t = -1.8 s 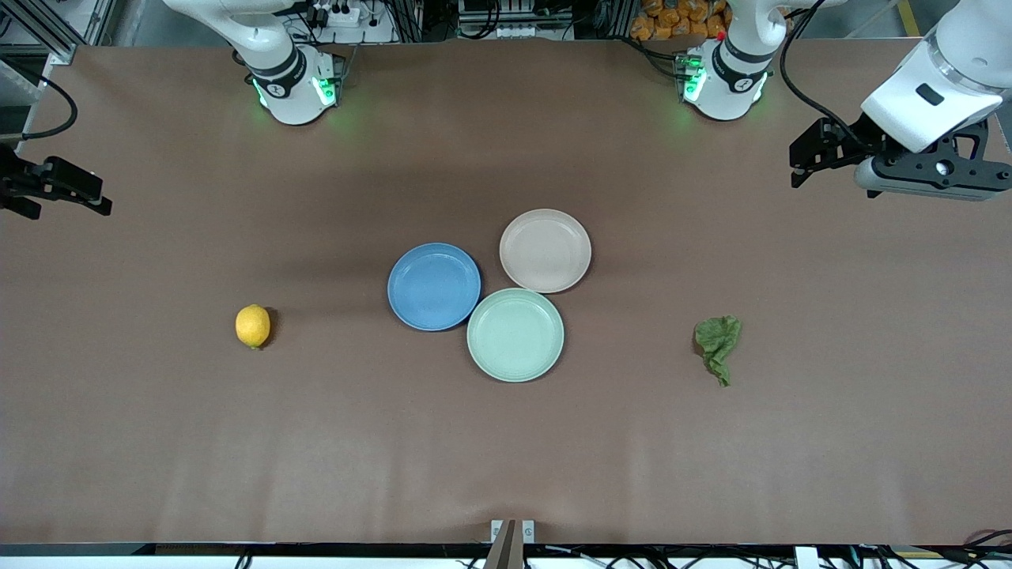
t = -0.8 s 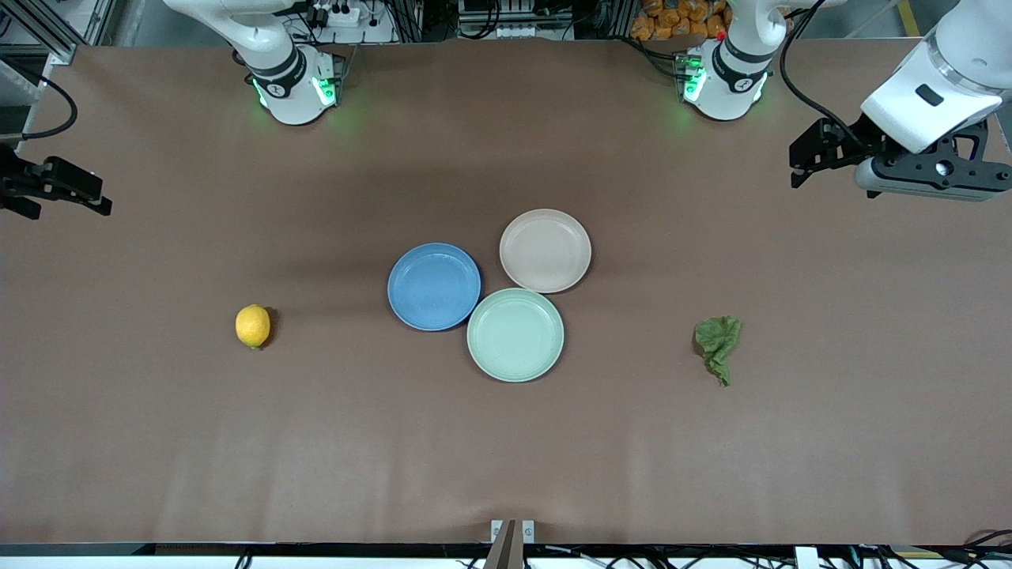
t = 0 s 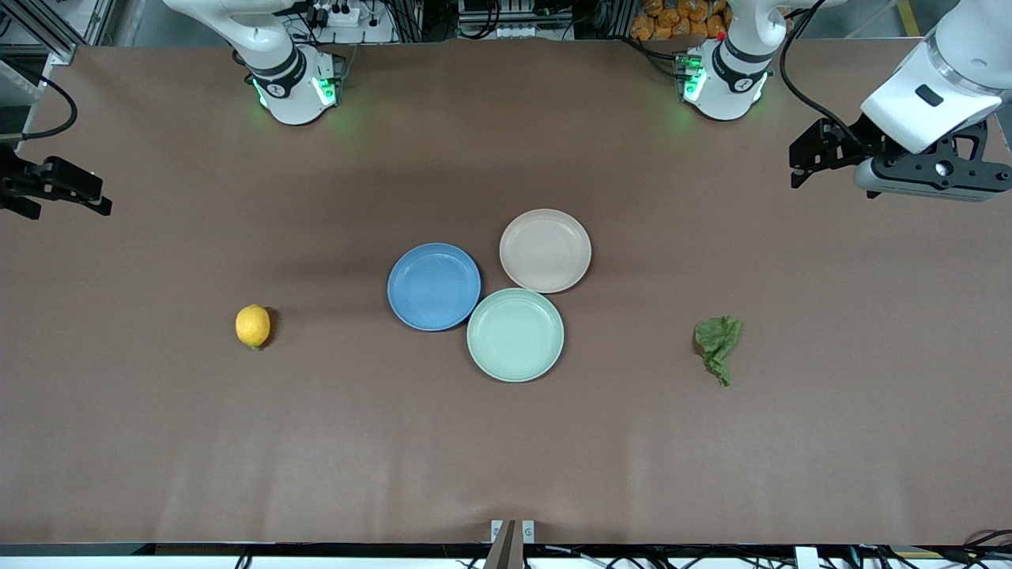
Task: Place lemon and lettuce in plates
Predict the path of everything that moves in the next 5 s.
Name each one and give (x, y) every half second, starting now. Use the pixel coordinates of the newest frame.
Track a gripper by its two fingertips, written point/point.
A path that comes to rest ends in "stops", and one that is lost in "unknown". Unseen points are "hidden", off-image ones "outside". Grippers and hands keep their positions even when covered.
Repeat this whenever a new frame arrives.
robot's left gripper: (795, 183)/(865, 192) (795, 183)/(865, 192) (793, 186)/(862, 195) (772, 220)/(834, 228) (753, 281)/(809, 288) (740, 330)/(791, 335) (725, 344)/(773, 350) (713, 350)/(760, 357) (698, 348)/(743, 357) (696, 344)/(739, 352) (695, 341)/(738, 349)
robot's right gripper: (42, 213)/(107, 209) (42, 213)/(107, 209) (42, 213)/(107, 209) (42, 213)/(108, 209) (43, 213)/(108, 210) (45, 215)/(110, 211) (75, 244)/(135, 240) (127, 277)/(180, 274) (170, 296)/(217, 293) (198, 303)/(243, 300) (214, 311)/(256, 308)

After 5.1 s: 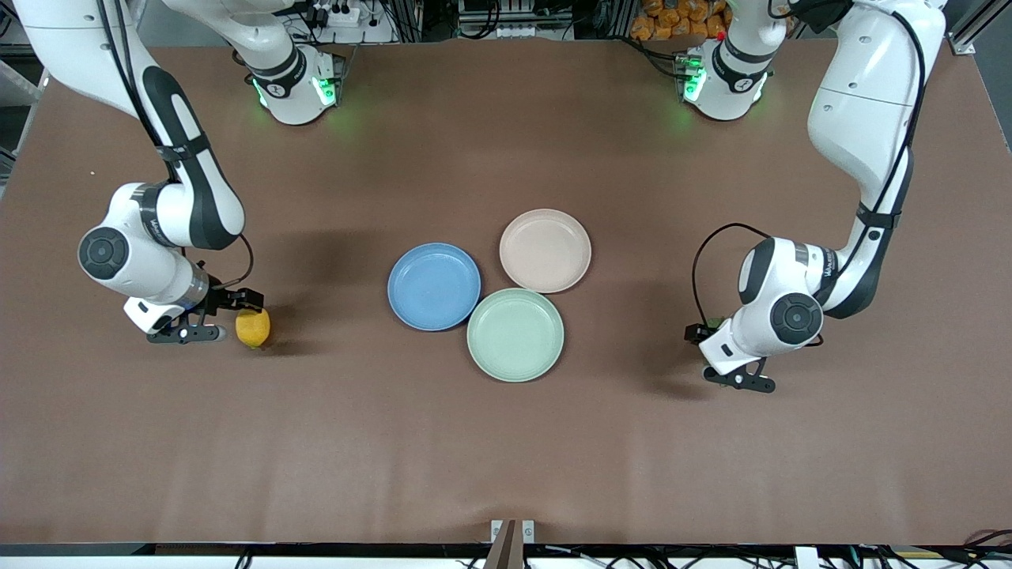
yellow lemon: (253, 326) (253, 326) (253, 327) (253, 329) (252, 330) (249, 331) (257, 332) (292, 333) (343, 319) (389, 303) (417, 293)
green lettuce leaf: (718, 346) hidden hidden hidden (721, 349) (710, 340) (661, 308) (598, 267) (568, 247) (548, 239) (548, 241)
robot's left gripper: (695, 341)/(737, 349) (693, 339)/(735, 347) (696, 340)/(726, 346) (708, 345)/(712, 345) (717, 352)/(720, 352) (701, 332)/(705, 333) (646, 302)/(650, 302) (585, 263)/(588, 263) (557, 240)/(560, 240) (536, 232)/(544, 231) (523, 235)/(559, 232)
robot's right gripper: (215, 311)/(257, 309) (226, 317)/(267, 316) (233, 321)/(272, 320) (236, 322)/(274, 322) (239, 325)/(272, 325) (246, 327)/(269, 327) (253, 328)/(276, 328) (287, 328)/(311, 327) (336, 313)/(361, 312) (383, 291)/(408, 292) (409, 286)/(434, 287)

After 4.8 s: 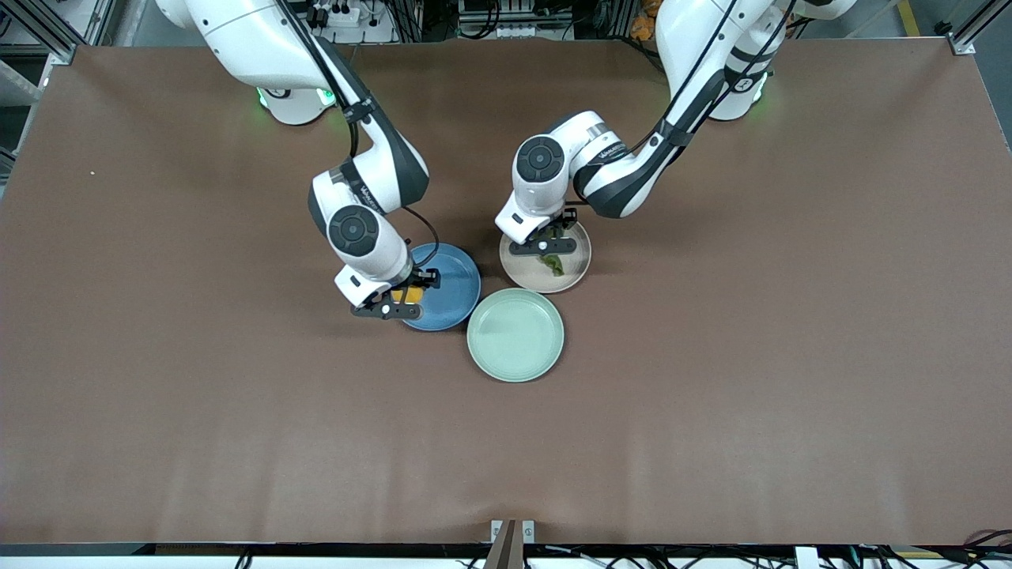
yellow lemon: (410, 294) (429, 292) (435, 292) stops
robot's left gripper: (527, 231)/(551, 230) (535, 259)/(577, 255) (592, 307)/(636, 302) (645, 321)/(692, 317) (698, 315)/(747, 314) (728, 274)/(776, 277) (745, 260)/(794, 261) (775, 262)/(833, 264) (807, 230)/(872, 233) (815, 208)/(881, 211) (824, 210)/(891, 213)
robot's right gripper: (400, 285)/(425, 286) (420, 288)/(444, 289) (427, 290)/(450, 291) (416, 289)/(455, 291) (406, 293)/(447, 297) (378, 302)/(422, 308) (311, 323)/(359, 323) (240, 323)/(291, 319) (164, 308)/(219, 301) (115, 263)/(175, 257) (98, 221)/(160, 215)

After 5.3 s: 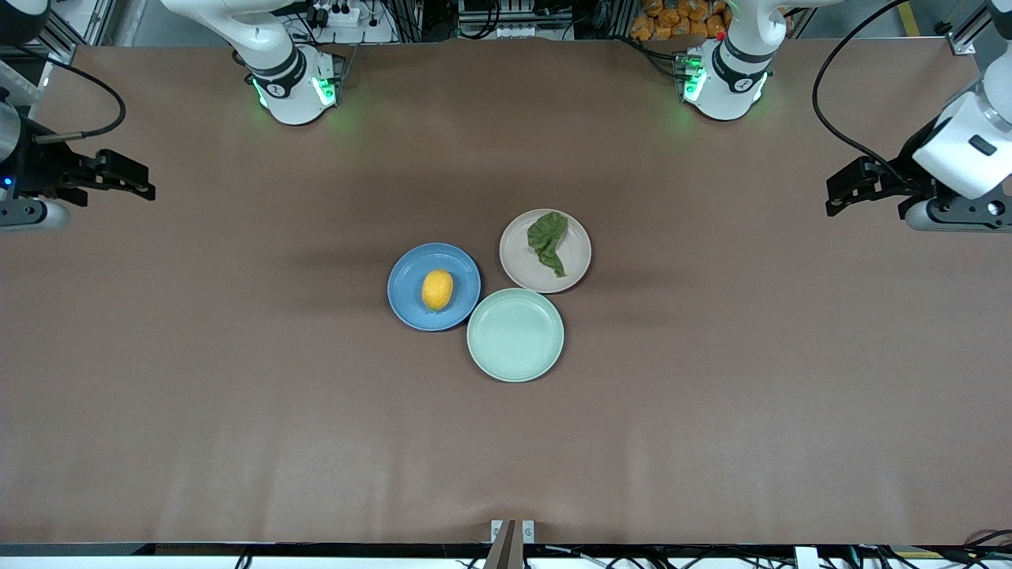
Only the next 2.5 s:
robot's right gripper: (90, 200)/(152, 194) (74, 203)/(137, 198) stops

